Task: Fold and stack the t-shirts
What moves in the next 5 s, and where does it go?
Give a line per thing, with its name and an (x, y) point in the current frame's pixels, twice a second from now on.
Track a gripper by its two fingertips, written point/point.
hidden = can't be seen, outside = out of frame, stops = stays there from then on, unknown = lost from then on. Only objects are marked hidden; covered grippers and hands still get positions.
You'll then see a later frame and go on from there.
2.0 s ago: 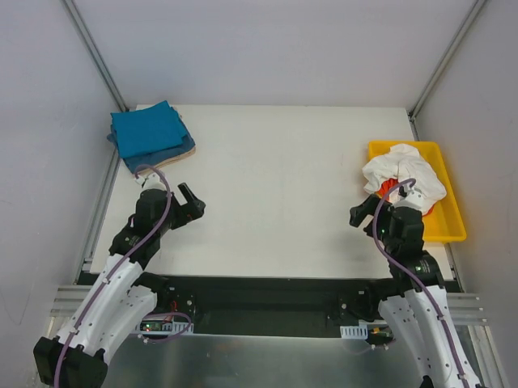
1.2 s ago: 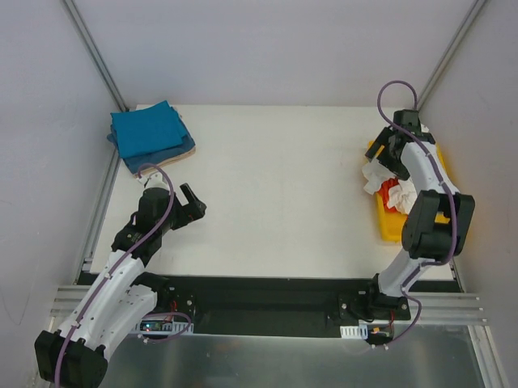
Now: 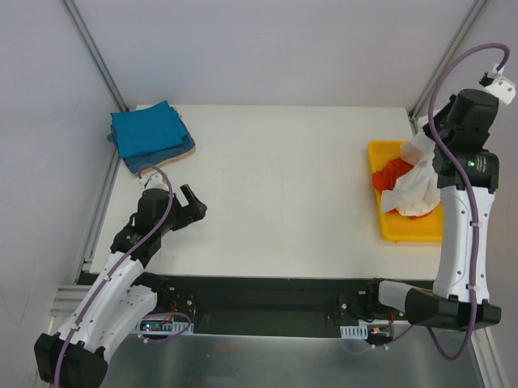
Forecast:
white t-shirt with black print: (418, 171) (361, 140) (268, 158) (255, 202) stops
robot's left gripper: (180, 215)/(205, 205) (180, 215)/(204, 205) (179, 215)/(204, 205) (181, 217)/(205, 206) (177, 238)/(201, 224) (170, 248)/(194, 231) (168, 249)/(186, 232) (175, 246)/(186, 236) (180, 241)/(186, 237) (186, 232)/(187, 232) (180, 230)/(180, 230)
robot's right gripper: (438, 118)/(441, 120) (397, 34)/(400, 35) (281, 63)/(282, 63) (324, 186)/(331, 187) (332, 199)/(359, 204) (335, 195)/(360, 204) (329, 205)/(354, 212) (331, 202)/(357, 208) (334, 203)/(361, 210) (334, 204)/(361, 211) (319, 235)/(345, 241)

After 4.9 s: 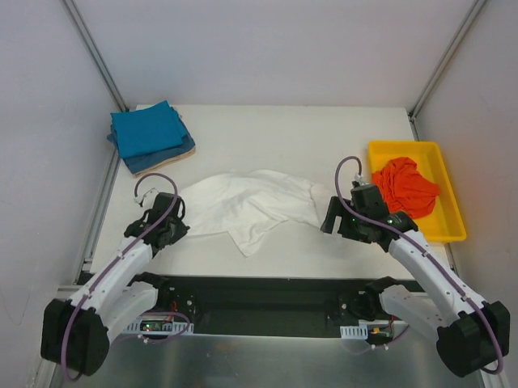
white t-shirt with black print: (254, 205) (253, 205) (255, 206) (263, 210) (263, 216) (257, 206) (270, 118) (274, 166) (271, 191) stops
robot's left gripper: (181, 230)/(182, 230) (179, 228)/(179, 227) (178, 229)/(178, 228) (162, 197)/(162, 196) (108, 171)/(109, 171) (110, 105)/(111, 105) (142, 43)/(143, 42) (158, 160)/(159, 160) (173, 206)/(174, 206) (176, 211)/(177, 211) (178, 210)/(179, 209)
robot's right gripper: (322, 228)/(348, 235) (315, 230)/(331, 231) (332, 229)/(332, 229) (357, 198)/(357, 198) (406, 177)/(406, 177) (412, 136)/(412, 136) (393, 74)/(393, 74) (364, 175)/(365, 175) (338, 204)/(345, 206) (335, 210)/(363, 217) (334, 236)/(354, 245)

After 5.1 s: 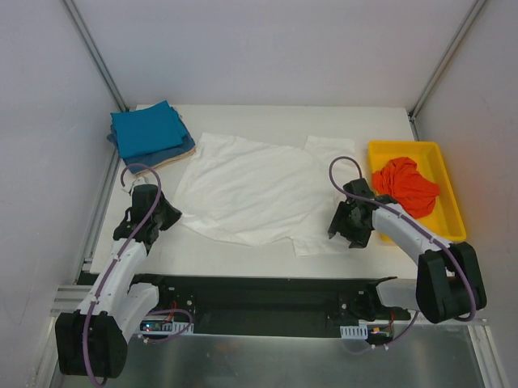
white t-shirt with black print: (269, 192) (269, 192) (269, 195) (273, 205) (272, 209) (272, 208) (273, 203) (275, 197) (276, 193) stops
robot's left gripper: (179, 212)/(179, 212) (178, 212)/(179, 212) (178, 217)/(178, 217) (173, 237)/(173, 237) (167, 240)/(168, 239) (162, 234)/(162, 234) (168, 225)/(168, 224) (173, 217)/(173, 216) (173, 202)/(173, 201) (174, 195)/(174, 194) (166, 197)/(185, 177)
robot's right gripper: (331, 237)/(349, 245) (336, 244)/(342, 247) (343, 258)/(343, 258) (347, 285)/(347, 285) (347, 283)/(347, 283) (343, 277)/(343, 277) (351, 240)/(351, 240) (347, 205)/(347, 205) (348, 192)/(348, 192) (354, 190)/(354, 190) (337, 174)/(361, 183)

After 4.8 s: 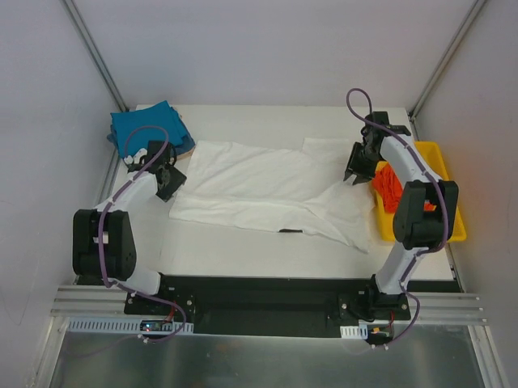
white t-shirt with black print: (277, 190) (277, 190) (277, 190) (271, 183) (271, 177) (271, 176) (273, 185) (268, 215) (266, 222) stops
robot's left gripper: (171, 195)/(181, 183) (171, 197)/(189, 176) (191, 211)/(211, 194) (191, 213)/(211, 195) (187, 214)/(207, 195) (187, 206)/(208, 189) (182, 218)/(203, 200) (175, 250)/(194, 229) (166, 236)/(187, 215) (164, 230)/(185, 210) (164, 231)/(185, 211)
robot's right gripper: (345, 179)/(354, 183) (331, 190)/(355, 201) (308, 202)/(330, 213) (297, 175)/(317, 187) (288, 153)/(309, 165) (315, 175)/(336, 186) (321, 205)/(342, 217) (333, 244)/(356, 260) (333, 230)/(359, 241) (307, 231)/(331, 242) (298, 230)/(321, 241)

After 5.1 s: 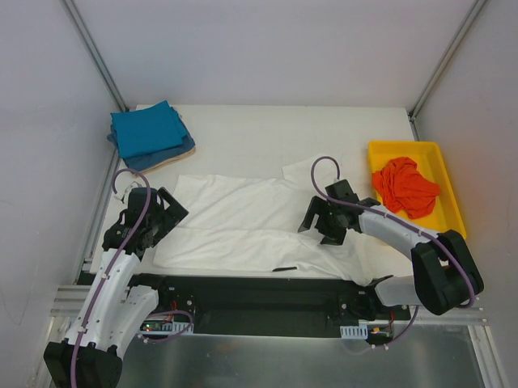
robot's left gripper: (164, 231)/(185, 211) (164, 231)/(185, 211) (164, 231)/(185, 211) (164, 231)/(185, 211) (165, 232)/(187, 212) (166, 198)/(189, 181) (175, 179)/(188, 172) (183, 180)/(185, 179) stops
robot's right gripper: (299, 230)/(320, 241) (304, 226)/(316, 231) (309, 222)/(309, 222) (298, 217)/(299, 217) (285, 211)/(310, 211) (298, 175)/(325, 179) (299, 150)/(324, 153) (300, 150)/(323, 153) (303, 143)/(325, 145) (312, 151)/(330, 152) (317, 160)/(328, 161)

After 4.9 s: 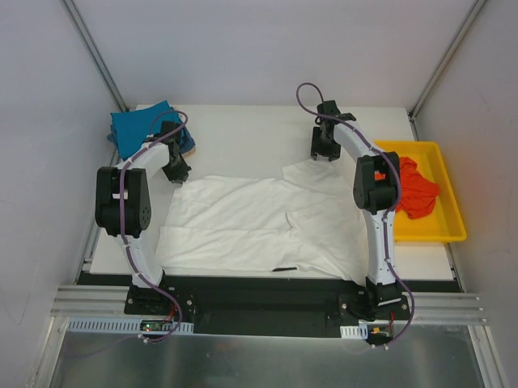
white t-shirt with black print: (265, 223) (265, 223) (266, 224) (266, 228) (266, 235) (266, 238) stops
robot's left gripper: (183, 181)/(183, 181) (183, 181)/(184, 181) (182, 181)/(183, 181) (180, 194)/(180, 193) (174, 200)/(174, 200) (172, 203)/(172, 202) (173, 217)/(174, 217) (157, 240)/(179, 219) (185, 226)/(208, 210) (173, 239)/(197, 223) (171, 237)/(195, 221)
robot's right gripper: (316, 159)/(329, 161) (319, 161)/(319, 161) (318, 160)/(318, 160) (335, 180)/(335, 180) (359, 196)/(359, 196) (361, 209)/(361, 209) (358, 231)/(358, 231) (345, 252)/(373, 257) (308, 220)/(335, 224) (298, 217)/(322, 220) (299, 217)/(323, 219)

